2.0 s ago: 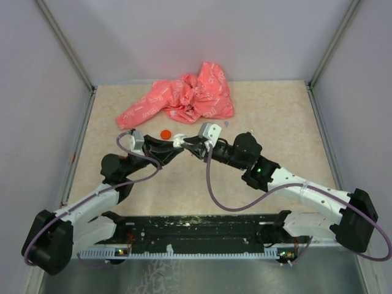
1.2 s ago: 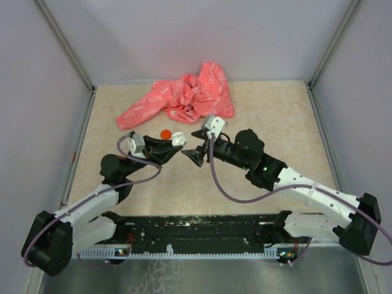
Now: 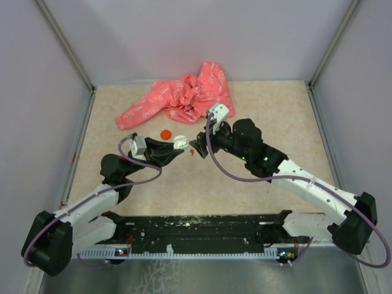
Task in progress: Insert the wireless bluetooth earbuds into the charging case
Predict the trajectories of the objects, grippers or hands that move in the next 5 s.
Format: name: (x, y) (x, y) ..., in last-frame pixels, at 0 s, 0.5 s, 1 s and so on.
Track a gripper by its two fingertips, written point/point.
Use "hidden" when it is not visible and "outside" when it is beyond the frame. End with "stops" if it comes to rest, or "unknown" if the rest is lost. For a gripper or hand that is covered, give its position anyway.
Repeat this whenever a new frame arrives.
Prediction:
robot's right gripper: (190, 141)/(204, 127) (208, 132)/(228, 124) (241, 126)/(258, 128) (247, 127)/(255, 129) (248, 129)/(254, 130) (246, 131)/(251, 132) (242, 130)/(247, 130) (242, 133)/(247, 133) (244, 133)/(246, 133) (236, 124)/(238, 124) (211, 117)/(214, 116)

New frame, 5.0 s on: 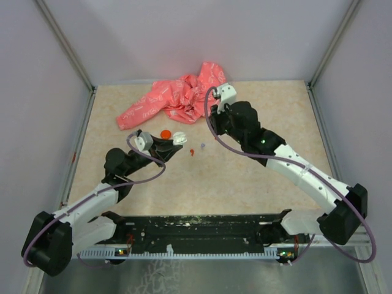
white charging case: (179, 138) (178, 138) (177, 138) (176, 139) (176, 140) (176, 139) (177, 140) (179, 143) (181, 146) (181, 152) (178, 157)
robot's left gripper: (180, 141)/(182, 144) (180, 141)/(182, 144) (180, 141)/(182, 144) (180, 141)/(182, 145) (180, 142)/(182, 145) (180, 142)/(181, 145) (180, 142)/(181, 145) (183, 146)/(184, 150) (185, 150)/(185, 154) (186, 150)/(187, 154) (181, 152)/(183, 153)
robot's right gripper: (209, 118)/(211, 116) (185, 129)/(188, 127) (176, 137)/(178, 134) (173, 138)/(175, 136) (174, 140)/(176, 137) (173, 142)/(175, 139) (173, 144)/(179, 136) (185, 133)/(193, 123) (180, 150)/(183, 141) (184, 155)/(186, 144) (198, 149)/(205, 139)

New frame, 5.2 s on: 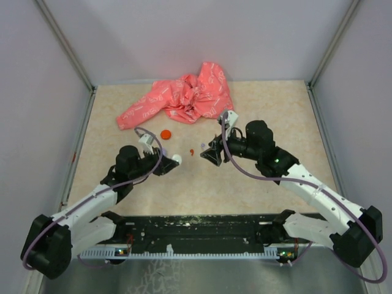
white charging case: (176, 159) (159, 165) (149, 165) stops
purple charging case: (161, 153) (161, 153) (161, 153) (161, 153) hidden hidden hidden (172, 145) (180, 141) (185, 141) (185, 142)
robot's left gripper: (176, 162)/(178, 162) (157, 170)/(159, 169) (140, 164)/(151, 158) (138, 154)/(153, 151) (151, 150)/(163, 153) (155, 152)/(165, 156) (158, 152)/(166, 156) (165, 144)/(173, 150) (179, 138)/(185, 147) (184, 135)/(190, 145) (185, 138)/(191, 149)
robot's right gripper: (201, 153)/(208, 144) (206, 162)/(214, 152) (207, 162)/(215, 153) (207, 163)/(214, 153) (208, 163)/(215, 154) (207, 164)/(214, 154) (207, 164)/(214, 155) (206, 164)/(214, 155) (199, 150)/(206, 144) (190, 144)/(197, 140) (185, 142)/(190, 140)

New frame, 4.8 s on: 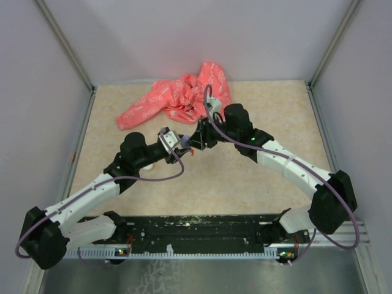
purple charging case: (185, 142) (185, 142) (192, 138) (192, 138) (189, 144) (186, 147) (186, 148) (187, 152) (185, 147) (173, 133) (170, 132)
robot's left gripper: (185, 137)/(191, 148) (185, 138)/(191, 149) (181, 133)/(191, 149) (182, 134)/(186, 148) (187, 143)/(188, 152) (189, 149)/(189, 154) (189, 152)/(189, 154) (188, 155)/(188, 159) (186, 151)/(186, 154) (174, 136)/(176, 139) (171, 136)/(173, 138)
robot's right gripper: (187, 142)/(192, 139) (185, 143)/(188, 141) (191, 139)/(194, 137) (196, 138)/(198, 135) (191, 146)/(191, 142) (188, 149)/(188, 145) (188, 150)/(188, 146) (191, 147)/(192, 140) (193, 142)/(195, 135) (201, 137)/(206, 132) (206, 145)/(212, 142)

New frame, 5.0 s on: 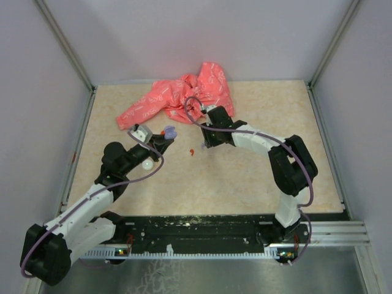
purple charging case: (170, 132) (171, 133) (172, 133) (173, 133) (173, 134) (174, 135) (176, 136) (177, 138) (178, 142) (177, 145) (176, 147)
purple earbud: (203, 146) hidden hidden hidden (202, 148) (199, 142) (197, 136) (194, 129) (185, 134) (177, 142) (174, 145)
robot's left gripper: (171, 136)/(173, 138) (172, 138)/(174, 140) (173, 137)/(175, 140) (173, 138)/(176, 140) (174, 138)/(176, 141) (174, 138)/(176, 141) (172, 137)/(175, 140) (177, 140)/(178, 143) (179, 145)/(180, 148) (179, 147)/(180, 151) (178, 149)/(179, 153)
robot's right gripper: (206, 144)/(212, 142) (200, 142)/(206, 140) (198, 147)/(204, 145) (198, 148)/(203, 146) (198, 146)/(203, 145) (200, 147)/(202, 146) (198, 136)/(201, 135) (193, 122)/(195, 120) (183, 132)/(184, 129) (175, 142)/(176, 139) (173, 144)/(174, 140)

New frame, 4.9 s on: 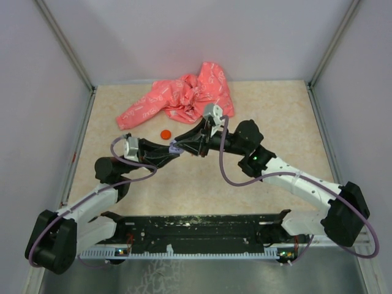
purple charging case: (176, 147) (175, 149) (175, 149) (175, 150) (175, 151) (175, 151) (175, 152) (175, 152) (175, 152) (175, 152) (177, 158)
purple earbud: (175, 145) (173, 146) (173, 146) (173, 147) (173, 149) (175, 150) (174, 151) (175, 152) (176, 153) (176, 154) hidden
robot's left gripper: (178, 149)/(179, 153) (178, 150)/(179, 153) (178, 151)/(179, 154) (178, 151)/(179, 155) (178, 152)/(178, 155) (177, 152)/(178, 156) (178, 154)/(179, 158) (178, 155)/(178, 158) (177, 154)/(178, 158) (178, 154)/(179, 157) (181, 159)/(181, 163)
robot's right gripper: (173, 143)/(174, 139) (171, 146)/(171, 143) (171, 144)/(172, 141) (172, 146)/(173, 143) (173, 148)/(174, 145) (174, 149)/(175, 146) (173, 151)/(174, 147) (173, 152)/(174, 148) (175, 156)/(177, 150) (174, 157)/(176, 150) (175, 161)/(177, 154)

